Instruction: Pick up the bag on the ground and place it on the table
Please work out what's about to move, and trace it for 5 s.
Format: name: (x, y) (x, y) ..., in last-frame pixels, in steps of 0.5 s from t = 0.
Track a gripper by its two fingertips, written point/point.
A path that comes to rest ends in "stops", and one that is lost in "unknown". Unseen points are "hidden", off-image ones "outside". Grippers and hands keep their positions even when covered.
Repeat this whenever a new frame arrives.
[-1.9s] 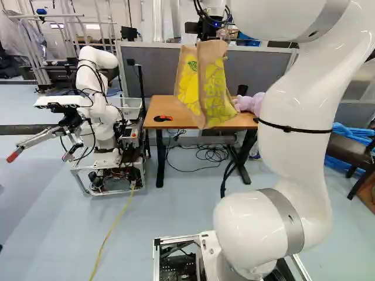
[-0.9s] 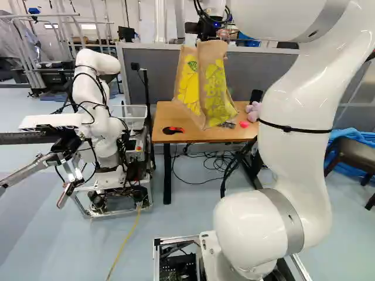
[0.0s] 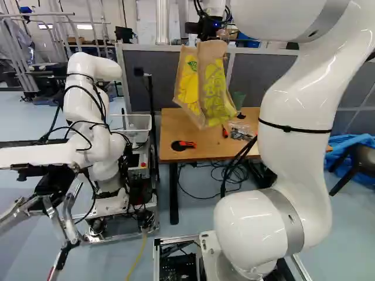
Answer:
burlap tote bag with yellow lemon print: (204, 85) (204, 85) (204, 85) (205, 85) (204, 87) (200, 92) (195, 97) (192, 102) (188, 105) (185, 107) (185, 108)
robot's right gripper: (206, 83)/(207, 83) (206, 83)/(207, 83) (206, 83)/(207, 83) (206, 83)/(207, 83) (206, 83)/(207, 83) (202, 89)/(204, 89) (197, 94)/(198, 94) (192, 99)/(194, 99) (189, 102)/(191, 102) (186, 103)/(187, 103) (180, 102)/(193, 101)

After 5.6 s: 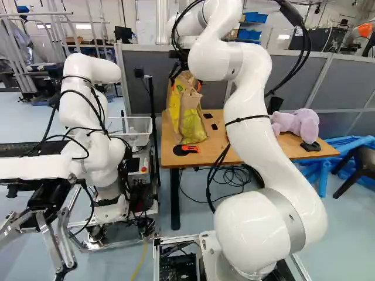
burlap tote bag with yellow lemon print: (186, 109) (186, 109) (186, 109) (186, 109) (186, 109) (186, 109) (186, 109) (185, 109) (183, 108) (180, 108) (177, 107)
robot's right gripper: (176, 93)/(198, 92) (176, 86)/(199, 86) (176, 80)/(199, 79) (176, 72)/(200, 73) (176, 65)/(201, 65) (177, 57)/(201, 58) (177, 53)/(202, 54) stops

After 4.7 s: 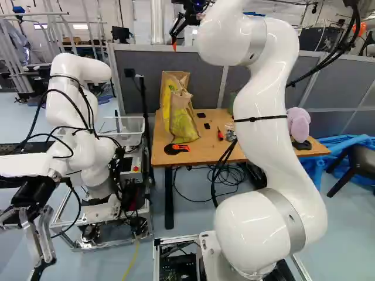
burlap tote bag with yellow lemon print: (179, 108) (176, 106) (173, 103) (171, 101) (171, 99) (170, 96) stops
robot's right gripper: (177, 53)/(202, 54) (177, 53)/(202, 54) (177, 53)/(202, 54) (177, 53)/(202, 54) (177, 53)/(202, 54) (177, 53)/(202, 54) (177, 53)/(202, 54) (177, 53)/(202, 54) (177, 55)/(201, 56) (177, 58)/(201, 59) (178, 64)/(201, 65)

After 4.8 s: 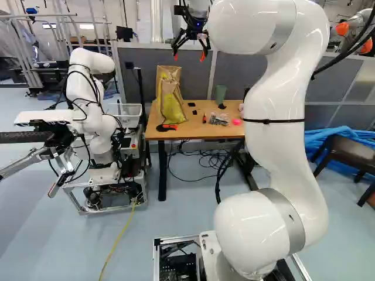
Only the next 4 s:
robot's right gripper: (177, 62)/(201, 62) (179, 68)/(201, 69) (181, 78)/(203, 78) (183, 88)/(205, 88) (186, 99)/(209, 99) (189, 110)/(213, 109) (192, 118)/(216, 117) (194, 124)/(218, 123) (195, 127)/(220, 126)

